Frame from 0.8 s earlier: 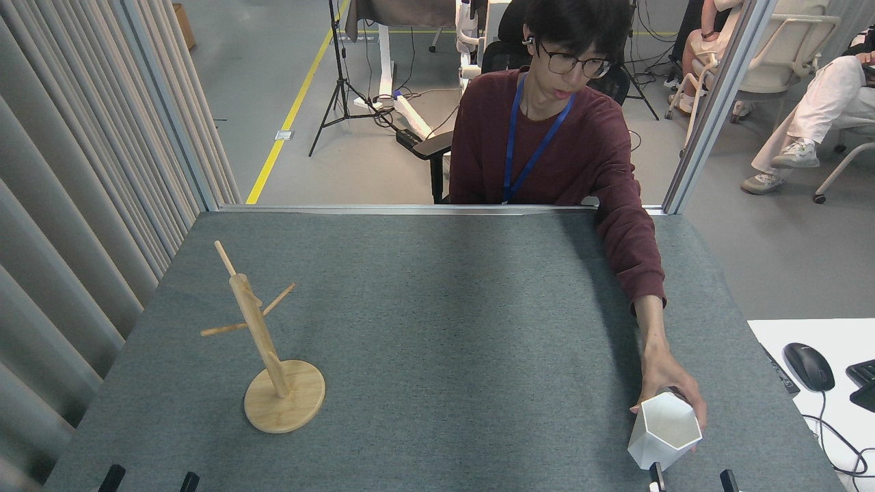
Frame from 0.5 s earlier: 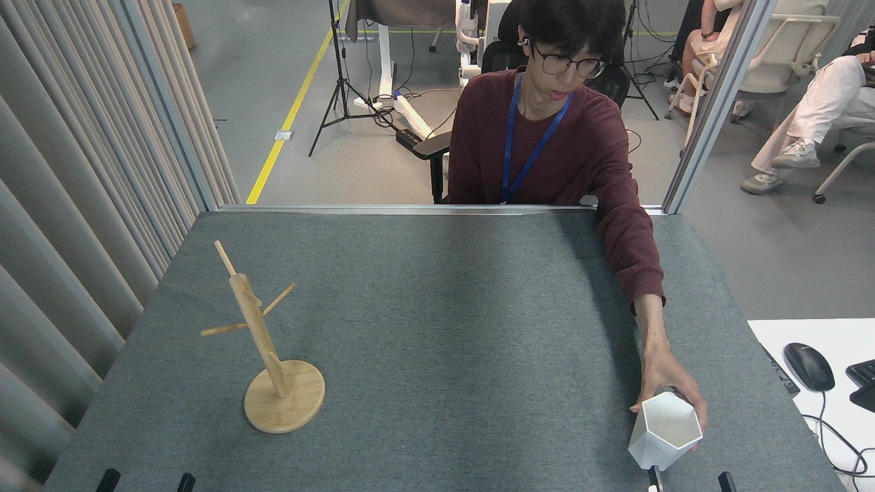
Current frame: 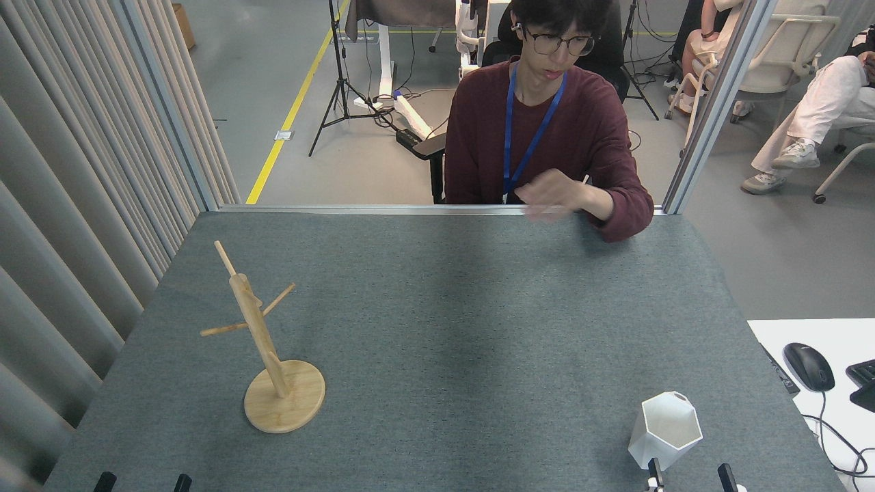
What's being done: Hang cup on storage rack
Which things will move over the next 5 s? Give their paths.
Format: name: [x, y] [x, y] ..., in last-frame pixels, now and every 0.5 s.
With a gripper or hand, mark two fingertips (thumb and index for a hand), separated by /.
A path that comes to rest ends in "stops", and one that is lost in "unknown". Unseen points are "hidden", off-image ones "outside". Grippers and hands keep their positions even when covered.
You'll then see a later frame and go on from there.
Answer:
white pentagonal cup: [664, 432] [664, 432] [664, 432] [663, 424] [601, 377] [521, 368] [468, 389] [466, 411] [476, 424] [522, 402] [528, 396]
human hand: [517, 193]/[526, 212] [458, 193]/[453, 201] outside outside outside outside outside outside outside outside outside
robot's left gripper: [115, 470]/[184, 471] [111, 475]/[180, 475] [108, 476]/[178, 476] [103, 477]/[173, 476] [261, 411]/[320, 435] [401, 394]/[453, 439] [435, 402]/[485, 453] stops
robot's right gripper: [718, 462]/[654, 459] [708, 451]/[647, 448] [694, 436]/[635, 434] [675, 416]/[641, 415] [660, 352]/[625, 353] [510, 362]/[475, 372] [468, 381]/[433, 395] [477, 402]/[441, 417] [487, 417]/[451, 434] [523, 403]/[487, 415] [563, 377]/[526, 383]

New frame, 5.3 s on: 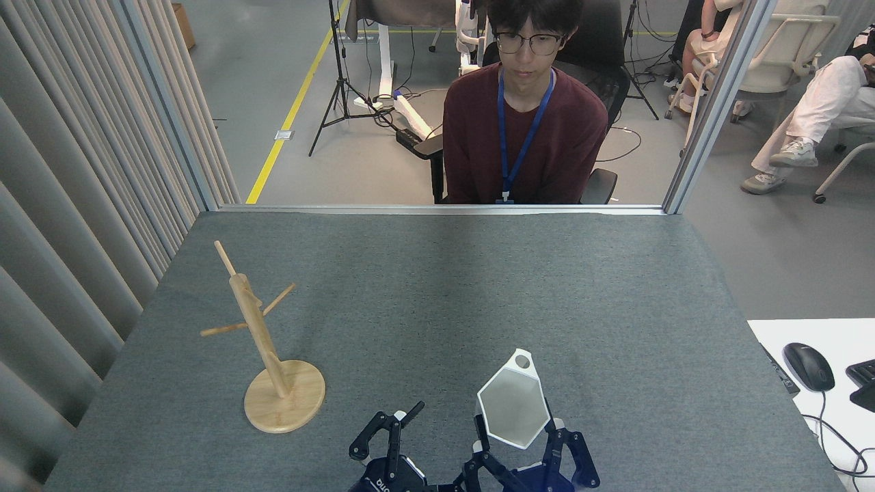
white pentagonal cup: [514, 402] [468, 417] [450, 436] [450, 433] [444, 425] [410, 413] [308, 397] [233, 384] [200, 370] [212, 362] [241, 363]
robot's left gripper: [430, 403]/[480, 454] [430, 403]/[480, 454] [430, 402]/[480, 453] [460, 411]/[469, 420] [456, 402]/[466, 412] [446, 397]/[455, 406] [313, 380]/[323, 385] [230, 363]/[241, 367] [189, 356]/[201, 359] [207, 345]/[218, 348] [224, 344]/[283, 366]
robot's right gripper: [521, 396]/[485, 407] [477, 409]/[440, 425] [461, 427]/[424, 445] [480, 430]/[411, 463] [475, 419]/[400, 458] [705, 444]/[644, 425] [690, 472]/[620, 473] [676, 466]/[607, 467] [667, 457]/[598, 459] stops

